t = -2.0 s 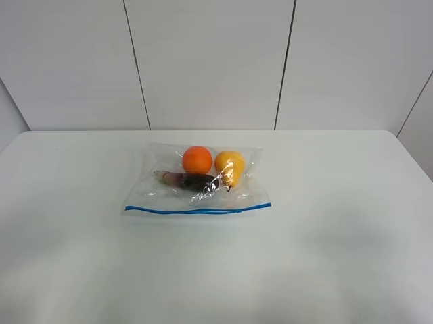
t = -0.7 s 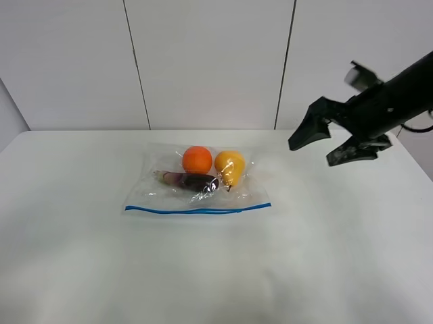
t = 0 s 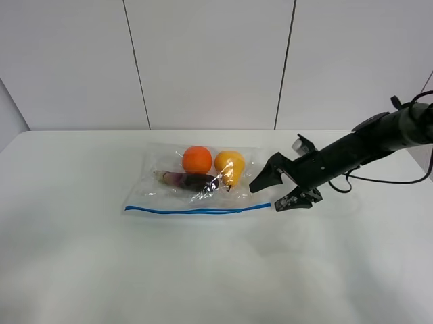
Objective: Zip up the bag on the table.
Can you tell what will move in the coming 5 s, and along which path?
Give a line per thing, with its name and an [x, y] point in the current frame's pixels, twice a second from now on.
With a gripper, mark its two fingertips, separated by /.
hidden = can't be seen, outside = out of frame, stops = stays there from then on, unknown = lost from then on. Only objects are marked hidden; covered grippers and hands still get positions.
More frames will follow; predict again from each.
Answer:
clear zip bag with blue seal and produce: [199, 180] [199, 180] [199, 180] [199, 180] [199, 180] [199, 179] [199, 179] [197, 174] [193, 167] [190, 163] [190, 162]
right gripper: [251, 192]/[276, 210] [244, 201]/[258, 211] [247, 202]/[260, 211] [250, 203]/[262, 212] [252, 204]/[265, 213] [256, 205]/[262, 210] [258, 206]/[260, 209] [253, 197]/[256, 200] [247, 184]/[249, 188] [242, 176]/[244, 180] [238, 170]/[240, 175]

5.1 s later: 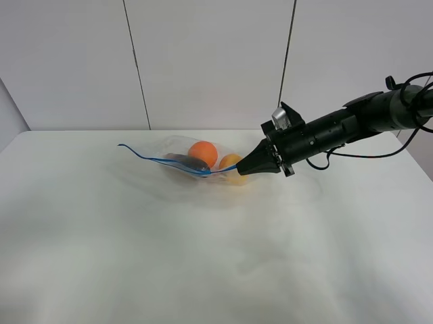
left gripper: outside outside outside [78, 63]/[91, 126] [185, 98]/[184, 162] [211, 148]/[209, 191] [212, 157]/[210, 190] [211, 164]/[210, 182] [210, 171]/[210, 174] [209, 170]/[209, 173] [202, 165]/[202, 168]

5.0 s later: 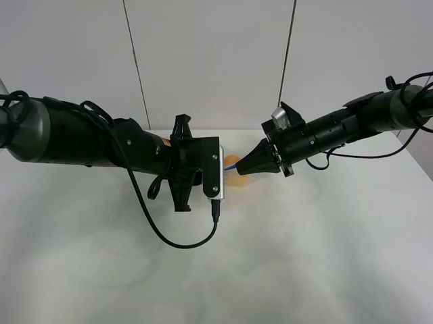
clear zip bag with blue seal and produce: [189, 162] [189, 162] [189, 162] [188, 161] [185, 162] [183, 162] [182, 163] [181, 162] [180, 165] stops
left gripper: [202, 165]/[202, 168] [201, 167]/[201, 170] [191, 163]/[191, 166] [156, 148]/[156, 150] [130, 139]/[130, 141] [123, 137]/[123, 140] [117, 136]/[117, 139] [110, 134]/[110, 137] [104, 134]/[105, 137] [91, 128]/[94, 135] [97, 112]/[104, 124]

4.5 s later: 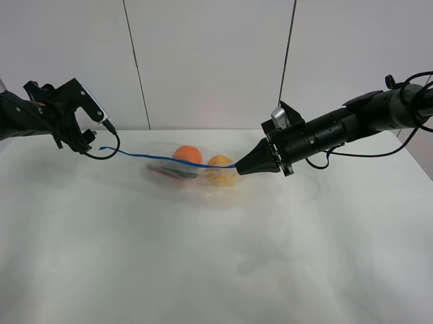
clear zip bag with blue seal and produce: [179, 167] [179, 167] [179, 168] [179, 168] [179, 168] [179, 168] [179, 168] [179, 169] [178, 177] [178, 185] [177, 192]
left gripper: [91, 128]/[94, 136] [97, 113]/[104, 125] [92, 112]/[109, 124] [54, 148]/[96, 151] [22, 169]/[73, 171] [0, 176]/[53, 179] outside outside outside outside outside
right gripper: [237, 169]/[239, 173] [237, 169]/[239, 173] [237, 169]/[239, 173] [237, 169]/[239, 173] [237, 169]/[239, 173] [237, 169]/[239, 173] [237, 169]/[239, 173] [238, 168]/[242, 173] [250, 165]/[264, 169] [261, 161]/[286, 165] [274, 158]/[310, 161]

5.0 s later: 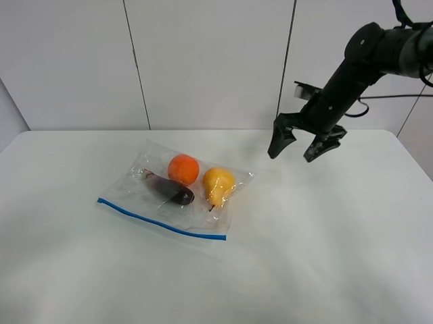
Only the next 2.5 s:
right gripper: [271, 158]/[307, 161] [304, 161]/[345, 160] [339, 174]/[379, 171] [389, 240]/[392, 241] [414, 270]/[419, 286] outside

